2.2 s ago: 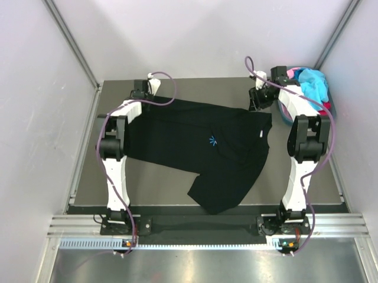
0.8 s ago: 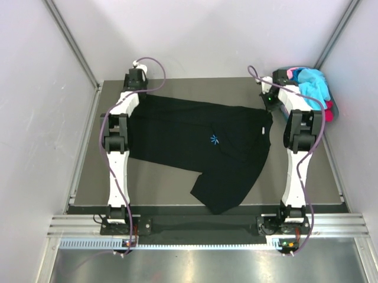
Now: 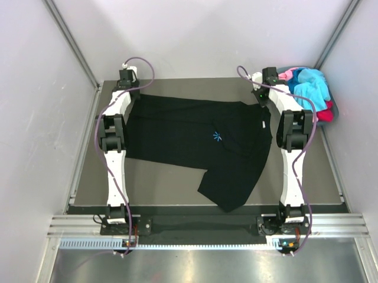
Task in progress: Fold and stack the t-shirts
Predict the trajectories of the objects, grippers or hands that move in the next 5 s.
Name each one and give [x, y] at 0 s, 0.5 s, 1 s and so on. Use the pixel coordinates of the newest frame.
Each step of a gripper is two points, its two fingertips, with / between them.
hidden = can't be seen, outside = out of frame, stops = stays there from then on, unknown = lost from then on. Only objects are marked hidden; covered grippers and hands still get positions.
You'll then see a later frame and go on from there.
black t-shirt: [206, 140] [206, 140] [206, 140] [206, 140] [203, 140] [202, 136] [201, 131] [200, 127] stops
robot's left gripper: [128, 97]/[136, 97] [134, 96]/[134, 96] [129, 93]/[134, 93] [138, 96]/[138, 96] [132, 96]/[132, 96] [122, 90]/[122, 90] [121, 91]/[122, 91] [121, 82]/[129, 82] [133, 93]/[137, 94] [139, 133]/[144, 134] [132, 132]/[141, 133]
robot's right gripper: [262, 106]/[262, 106] [262, 106]/[263, 106] [262, 106]/[263, 106] [262, 106]/[262, 106] [262, 106]/[262, 106] [257, 95]/[257, 95] [255, 85]/[255, 85] [255, 76]/[265, 71] [247, 108]/[253, 99] [246, 167]/[245, 156] [259, 189]/[253, 177]

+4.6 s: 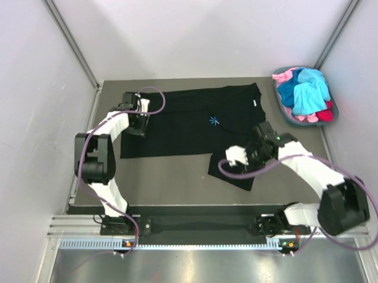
black t-shirt: [200, 127] [200, 127] [200, 127] [200, 127] [200, 127] [200, 127] [200, 127] [198, 125] [197, 119] [195, 112] [195, 111]
robot's left gripper: [137, 134]/[144, 136] [132, 132]/[140, 133] [125, 136]/[133, 137] [119, 137]/[127, 138] [120, 146]/[128, 145] [120, 150]/[128, 148] [119, 159]/[127, 157] [124, 157]/[124, 157] [122, 135]/[122, 135] [125, 118]/[125, 118] [125, 114]/[125, 114]
robot's right gripper: [249, 172]/[246, 161] [259, 189]/[252, 178] [255, 189]/[250, 182] [252, 191]/[248, 187] [249, 184]/[249, 184] [248, 180]/[248, 180] [249, 180]/[249, 180] [251, 176]/[251, 176] [261, 118]/[261, 118] [256, 91]/[256, 90] [249, 86]/[249, 86]

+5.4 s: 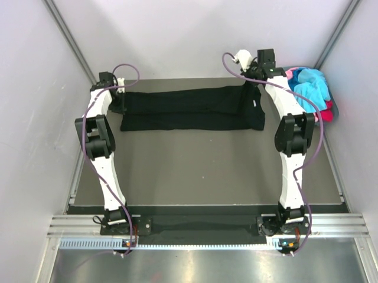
robot's left gripper: [124, 114]/[124, 114] [123, 106]/[128, 106] [129, 118]/[132, 118] [130, 122]/[134, 122] [129, 122]/[132, 122] [123, 121]/[125, 121] [122, 119]/[124, 119] [139, 115]/[140, 115] [141, 120]/[142, 120] stops
robot's right gripper: [249, 80]/[249, 80] [245, 82]/[249, 77] [253, 106]/[257, 101] [256, 123]/[261, 118] [259, 128]/[259, 127] [263, 129]/[263, 129] [266, 127]/[268, 124] [244, 113]/[246, 110] [236, 117]/[238, 114] stops

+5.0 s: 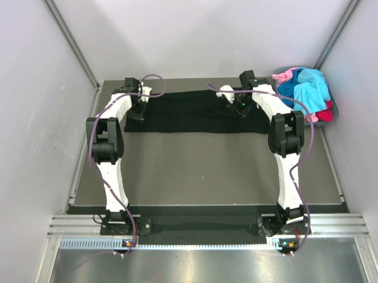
robot's left gripper: [141, 122]/[142, 122] [140, 122]/[141, 122] [140, 122]/[142, 122] [140, 124]/[142, 124] [140, 122]/[142, 122] [141, 125]/[142, 125] [141, 125]/[142, 125] [141, 125]/[142, 125] [138, 116]/[142, 118] [134, 130]/[136, 133] [135, 133]/[135, 133]
robot's right gripper: [237, 118]/[238, 116] [237, 119]/[237, 119] [233, 109]/[233, 109] [238, 116]/[238, 113] [238, 117]/[239, 115] [237, 119]/[238, 116] [238, 116]/[238, 116] [228, 96]/[229, 95] [237, 89]/[245, 79] [245, 102]/[254, 93] [245, 108]/[254, 99]

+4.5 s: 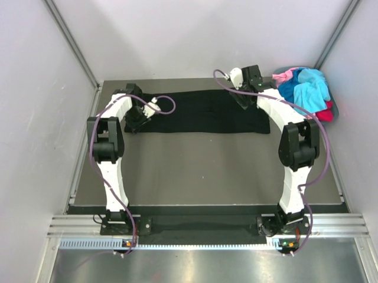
black t-shirt: [199, 111] [199, 111] [199, 116] [198, 125] [197, 131] [196, 134] [193, 139] [195, 140] [200, 139] stops
robot's left gripper: [134, 130]/[136, 134] [135, 133]/[135, 133] [135, 146]/[135, 146] [142, 169]/[142, 169] [148, 181]/[148, 181] [155, 186]/[155, 186] [165, 192]/[165, 192] [198, 197]/[198, 197] [221, 188]/[221, 188] [233, 162]/[236, 170] [169, 133]/[176, 131]
robot's right gripper: [245, 103]/[254, 95] [246, 108]/[254, 99] [245, 106]/[253, 98] [247, 109]/[256, 102] [246, 103]/[253, 97] [244, 104]/[248, 102] [237, 97]/[237, 97] [217, 84]/[217, 84] [211, 79]/[211, 79] [223, 67]/[239, 58] [233, 83]/[251, 78]

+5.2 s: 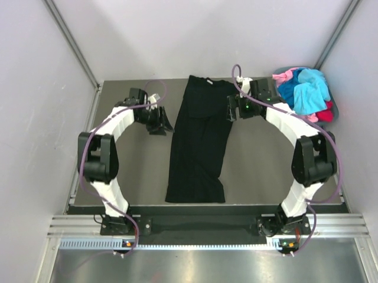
robot's left gripper: [167, 134]/[174, 131] [175, 115]/[180, 113] [186, 110]/[186, 110] [178, 111]/[178, 111] [168, 113]/[172, 112] [147, 130]/[155, 127] [155, 186]/[161, 181] [162, 196]/[169, 192] [165, 199]/[171, 196] [170, 198]/[171, 197] [168, 180]/[168, 180]
robot's right gripper: [228, 117]/[243, 113] [228, 125]/[243, 121] [230, 128]/[245, 124] [230, 129]/[246, 125] [228, 127]/[244, 123] [229, 153]/[244, 154] [223, 192]/[236, 194] [217, 192]/[228, 194] [215, 194]/[225, 195] [217, 195]/[223, 196] [218, 185]/[218, 185]

